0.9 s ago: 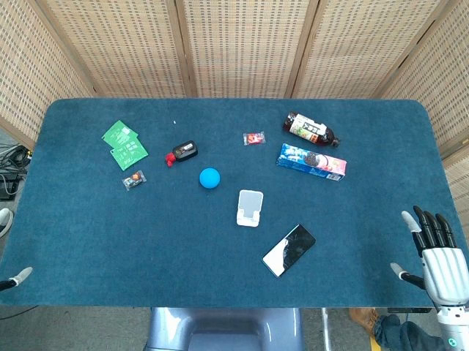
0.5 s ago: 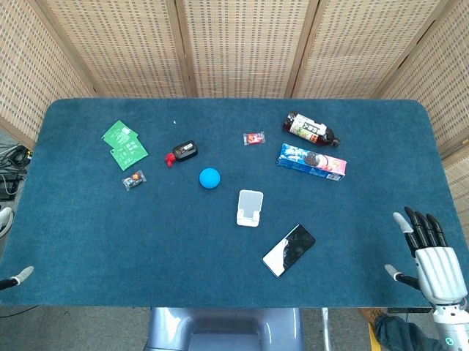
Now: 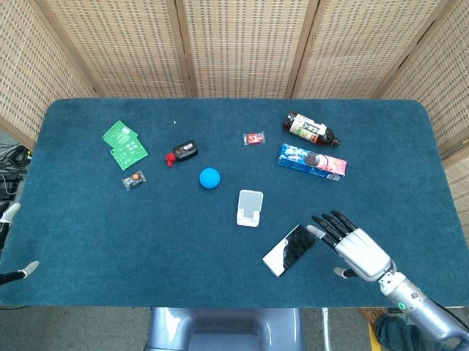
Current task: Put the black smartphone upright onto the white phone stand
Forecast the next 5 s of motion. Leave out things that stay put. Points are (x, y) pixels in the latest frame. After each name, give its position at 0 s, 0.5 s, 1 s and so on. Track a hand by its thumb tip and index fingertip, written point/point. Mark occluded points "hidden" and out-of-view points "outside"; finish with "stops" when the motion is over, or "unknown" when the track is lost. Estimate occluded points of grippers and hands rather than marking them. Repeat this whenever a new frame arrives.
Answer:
black smartphone: (289, 251) (289, 251) (290, 251) (293, 252) (296, 242) (286, 205) (275, 188) (265, 193) (259, 199) (256, 199) (256, 194)
left robot hand: (38, 263)/(19, 204) (43, 260)/(25, 202) (45, 258)/(28, 201) (43, 257)/(26, 200) (43, 256)/(26, 199) (43, 254)/(26, 197) (42, 252)/(24, 195) stops
right robot hand: (335, 270)/(308, 227) (316, 272)/(284, 237) (304, 272)/(271, 244) (301, 271)/(271, 246) (300, 259)/(271, 238) (299, 219)/(259, 210) (292, 199)/(248, 194) (281, 202)/(242, 193) (275, 207)/(241, 192) (270, 208)/(235, 201) (269, 207)/(226, 215)

